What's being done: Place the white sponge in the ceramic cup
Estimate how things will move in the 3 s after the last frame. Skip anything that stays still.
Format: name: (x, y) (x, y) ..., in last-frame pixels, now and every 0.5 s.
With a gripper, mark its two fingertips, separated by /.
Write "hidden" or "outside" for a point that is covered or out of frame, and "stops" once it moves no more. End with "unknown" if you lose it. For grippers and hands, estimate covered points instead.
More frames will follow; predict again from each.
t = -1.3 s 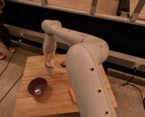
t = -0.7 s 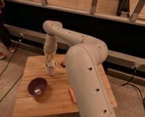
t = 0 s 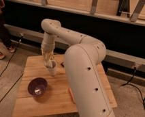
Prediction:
robot's right gripper: (45, 62)/(46, 62) (47, 64)/(48, 64) (47, 64)/(52, 65) (42, 64)/(56, 64) (41, 63)/(56, 64) (41, 63)/(56, 63) (41, 63)/(57, 62)

